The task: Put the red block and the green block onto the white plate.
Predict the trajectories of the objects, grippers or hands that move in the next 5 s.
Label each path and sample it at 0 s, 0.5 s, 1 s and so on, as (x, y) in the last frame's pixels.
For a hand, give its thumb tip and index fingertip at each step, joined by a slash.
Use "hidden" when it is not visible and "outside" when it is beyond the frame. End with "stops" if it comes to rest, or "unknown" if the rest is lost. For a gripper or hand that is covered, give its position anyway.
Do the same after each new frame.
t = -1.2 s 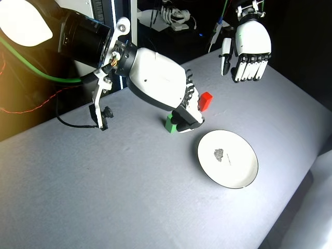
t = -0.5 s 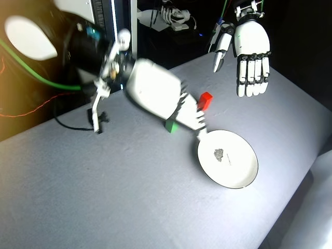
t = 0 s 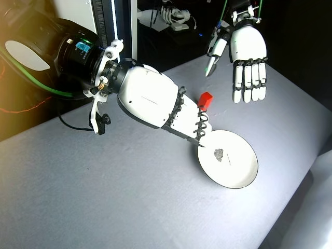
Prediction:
left robot hand: (175, 111)/(209, 130) (176, 112)/(209, 128) (176, 112)/(206, 131) (175, 114)/(203, 136) (174, 115)/(200, 139) (173, 116)/(199, 139) (172, 117)/(197, 140) (172, 117)/(196, 140) (173, 118)/(190, 135) (172, 120)/(182, 129) (179, 120)/(187, 128)
right robot hand: (207, 76)/(237, 102) (202, 79)/(227, 102) (198, 84)/(218, 104) (196, 88)/(212, 107) (195, 91)/(210, 109) (195, 94)/(211, 112) (194, 96)/(211, 114) (194, 97)/(211, 114) (196, 97)/(210, 112) (199, 96)/(207, 108) (201, 97)/(209, 109)

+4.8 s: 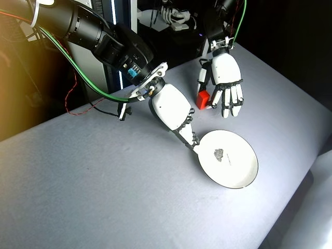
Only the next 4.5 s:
red block: (203, 100) (209, 101) (222, 112) (229, 125) (234, 134) (233, 135) hidden hidden (214, 148) hidden
green block: hidden (187, 123) hidden hidden hidden hidden hidden hidden (219, 155) hidden
left robot hand: (173, 120)/(181, 128) (187, 120)/(197, 128) (209, 142)/(219, 151) (216, 154)/(227, 163) (215, 155)/(226, 163) (210, 154)/(223, 165) (209, 151)/(237, 172) (222, 145)/(260, 163) (238, 121)/(278, 134) (235, 139)/(280, 162)
right robot hand: (199, 96)/(207, 108) (205, 97)/(213, 109) (217, 106)/(229, 120) (224, 118)/(237, 134) (229, 127)/(241, 142) (228, 129)/(241, 145) (227, 132)/(251, 157) (225, 119)/(258, 149) (210, 75)/(228, 96) (194, 64)/(200, 87)

